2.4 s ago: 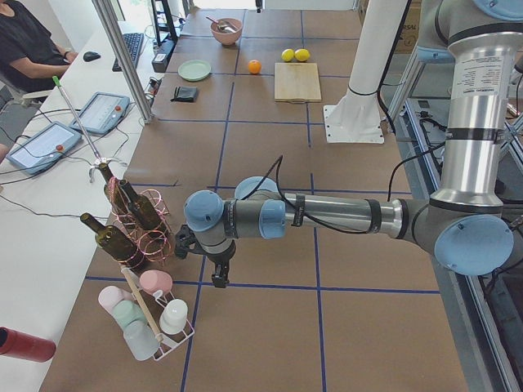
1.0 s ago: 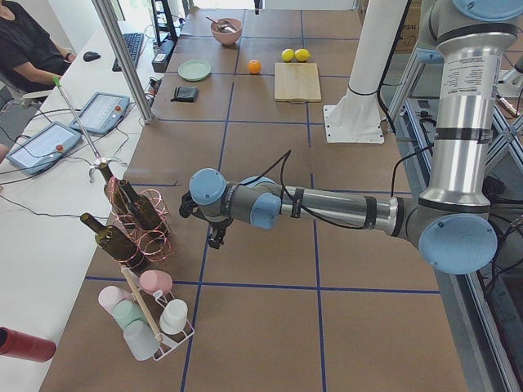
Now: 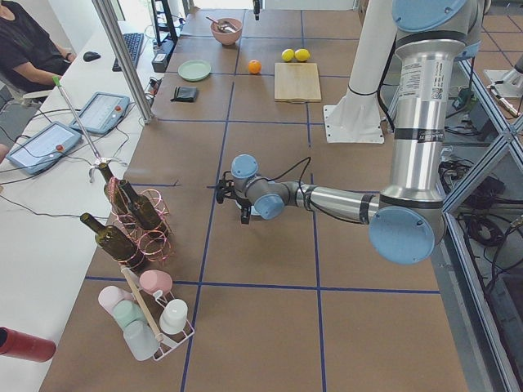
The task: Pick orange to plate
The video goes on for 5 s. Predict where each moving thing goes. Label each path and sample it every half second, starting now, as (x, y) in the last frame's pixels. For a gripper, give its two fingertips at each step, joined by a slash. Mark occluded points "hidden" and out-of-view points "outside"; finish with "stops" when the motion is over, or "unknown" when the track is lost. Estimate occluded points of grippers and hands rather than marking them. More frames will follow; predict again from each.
light blue plate: (257, 196) (257, 196) (256, 176) (253, 152) (251, 129) (252, 122) (253, 118) stops
robot's left gripper: (246, 221)/(249, 203) (250, 218)/(252, 208) (251, 208)/(251, 208) (240, 169)/(240, 168) (253, 133)/(253, 133) (256, 128)/(256, 127) (257, 129)/(256, 124) (255, 134)/(253, 117) stops
robot's right gripper: (259, 21)/(257, 15) (259, 22)/(258, 17) (260, 22)/(258, 17) (260, 23)/(258, 18) (259, 25)/(258, 20) (259, 29)/(257, 24) (256, 36)/(254, 31) (249, 53)/(250, 46) (251, 63)/(252, 55) (255, 68)/(255, 59) (256, 71)/(256, 62)

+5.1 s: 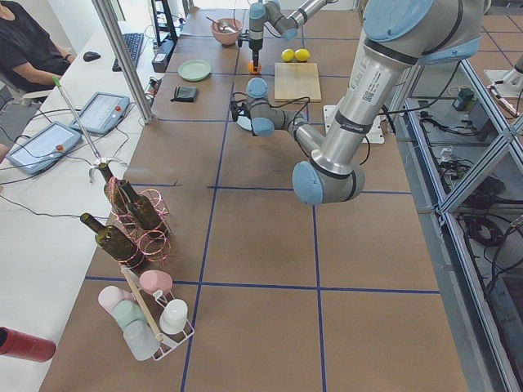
robot's right gripper: (256, 71)/(256, 62) (254, 73)/(254, 65) (251, 71)/(252, 64) (251, 86)/(254, 80) (250, 108)/(254, 101) (247, 114)/(251, 107) (250, 118)/(254, 111) (250, 118)/(254, 111) (249, 118)/(255, 109) (249, 111)/(254, 103) (248, 82)/(253, 73)

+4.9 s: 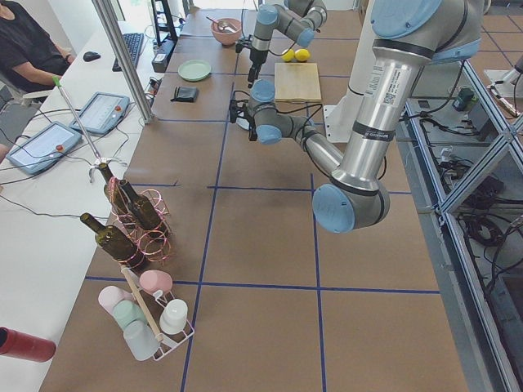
robot's left gripper: (250, 138)/(251, 119) (239, 161)/(244, 142) (213, 201)/(226, 182) (208, 241)/(223, 217) (231, 257)/(241, 229) (224, 257)/(235, 230) (221, 262)/(232, 234) (233, 272)/(241, 244) (236, 275)/(244, 247) stops
robot's right gripper: (249, 87)/(254, 78) (244, 60)/(246, 51) (240, 31)/(239, 22) (241, 10)/(239, 3) (249, 3)/outside (253, 5)/outside (255, 6)/outside stops

